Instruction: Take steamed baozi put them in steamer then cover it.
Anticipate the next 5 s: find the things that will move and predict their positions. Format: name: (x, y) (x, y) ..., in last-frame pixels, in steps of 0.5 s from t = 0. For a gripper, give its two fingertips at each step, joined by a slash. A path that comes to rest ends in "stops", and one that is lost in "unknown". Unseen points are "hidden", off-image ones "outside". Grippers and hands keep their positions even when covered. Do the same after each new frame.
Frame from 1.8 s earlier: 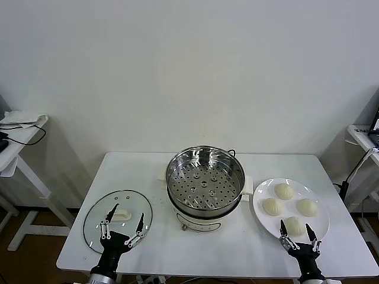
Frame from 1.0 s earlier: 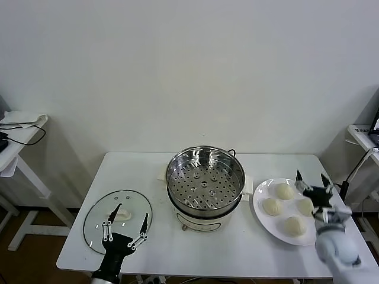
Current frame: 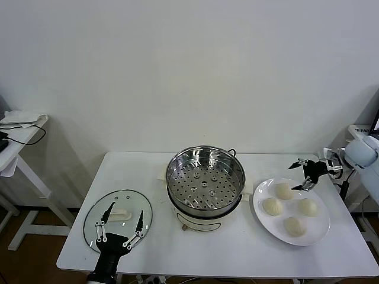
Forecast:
white baozi: (284, 191) (284, 191) (284, 191) (284, 187) (262, 153) (220, 147) (204, 162) (201, 165) stops
robot's left gripper: (114, 204)/(144, 212) (111, 205)/(140, 213) (109, 207)/(139, 214) (108, 206)/(138, 214) (108, 204)/(138, 211) (108, 203)/(138, 210) (108, 203)/(139, 210) (106, 203)/(136, 210) stops
robot's right gripper: (291, 169)/(295, 189) (290, 176)/(296, 195) (282, 180)/(288, 197) (282, 179)/(287, 193) (249, 143)/(261, 157) (209, 146)/(226, 153) (195, 162)/(213, 165) (190, 166)/(211, 169) (214, 146)/(234, 158) (270, 166)/(282, 185) (278, 190)/(286, 210)

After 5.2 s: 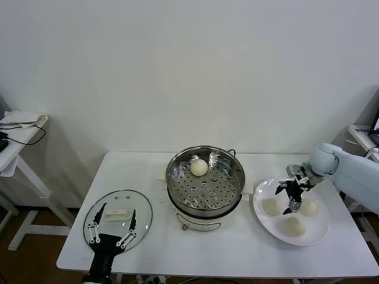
white baozi: (272, 206) (272, 206) (271, 204) (261, 175) (228, 157) (199, 172) (181, 183) stops
robot's right gripper: (276, 193)/(283, 213) (271, 196)/(277, 215) (270, 196)/(275, 210) (262, 165)/(268, 179) (220, 152)/(229, 167) (191, 167)/(198, 182) (178, 176)/(184, 190) (177, 172)/(186, 192) (225, 155)/(236, 176) (281, 183)/(293, 204) (291, 206)/(302, 227)

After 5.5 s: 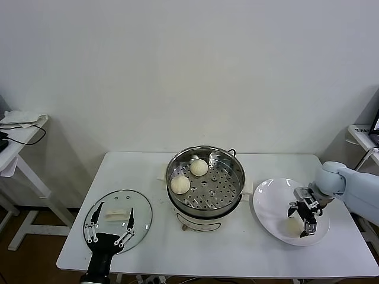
white baozi: (295, 226) (294, 225) (277, 184) (233, 164) (219, 180) (210, 192) (205, 199) stops
robot's left gripper: (103, 204)/(134, 209) (101, 202)/(132, 207) (100, 200)/(132, 205) (99, 199)/(131, 204) (99, 198)/(131, 203) (97, 198)/(130, 203) (97, 198)/(130, 203) (97, 197)/(129, 202) (98, 196)/(130, 201) (96, 198)/(129, 202) (97, 199)/(129, 204)
robot's right gripper: (290, 214)/(301, 235) (289, 215)/(298, 232) (268, 177)/(280, 192) (224, 161)/(241, 170) (206, 187)/(226, 188) (201, 197)/(220, 195) (196, 203)/(216, 199) (196, 187)/(220, 185) (256, 147)/(274, 163) (301, 170)/(311, 190) (306, 190)/(314, 210)

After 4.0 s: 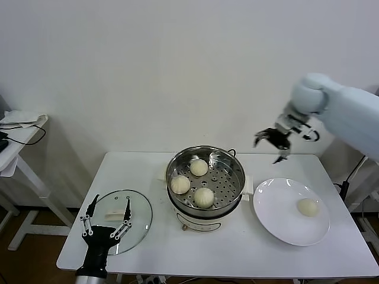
white baozi: (307, 207) (307, 207) (307, 207) (307, 207) (307, 203) (296, 185) (268, 165) (236, 163) (222, 169) (222, 177) (223, 178)
robot's right gripper: (256, 147)/(274, 163) (301, 170)/(311, 190) (306, 190)/(314, 210) (306, 194)/(312, 213) (306, 196)/(311, 211) (299, 180)/(305, 195) (258, 148)/(266, 162) (225, 151)/(234, 165) (219, 162)/(227, 175) (219, 170)/(227, 183) (219, 169)/(230, 186)

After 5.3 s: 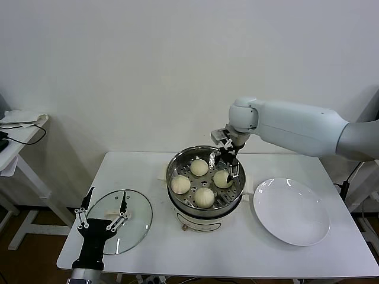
robot's left gripper: (93, 189)/(126, 194) (89, 184)/(122, 189) (89, 181)/(118, 189) (94, 198)/(112, 210) (107, 212)/(116, 224) (111, 211)/(116, 223) (113, 207)/(118, 218) (114, 203)/(119, 214) (116, 197)/(120, 209) (116, 197)/(119, 207) (117, 200)/(118, 203)
robot's right gripper: (217, 164)/(228, 182) (202, 136)/(206, 159) (246, 94)/(227, 110) (291, 133)/(267, 136) (296, 159)/(273, 158) (296, 170)/(273, 168) (297, 172)/(274, 170) (295, 175)/(273, 173) (296, 176)/(273, 174) (297, 173)/(274, 171) (296, 173)/(274, 171)

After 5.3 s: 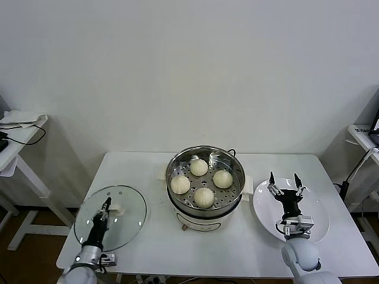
glass lid with white handle: (110, 218) (97, 169) (154, 156) (191, 167) (202, 172) (203, 174) (204, 175) stops
robot's left gripper: (112, 198)/(113, 200) (94, 150)/(95, 152) (141, 131)/(142, 133) (186, 141)/(187, 144) (199, 147)/(199, 149) (205, 152)/(205, 154) (206, 153)/(206, 155) (206, 155)/(206, 157) (206, 154)/(205, 159) (204, 154)/(203, 164) (195, 155)/(197, 173)
robot's right gripper: (297, 173)/(274, 171) (301, 173)/(277, 171) (308, 176)/(285, 173) (312, 179)/(288, 175) (312, 181)/(289, 177) (314, 182)/(291, 178) (314, 181)/(291, 177) (315, 181)/(292, 177) (315, 181)/(292, 177) (313, 180)/(289, 176) (311, 178)/(288, 174)

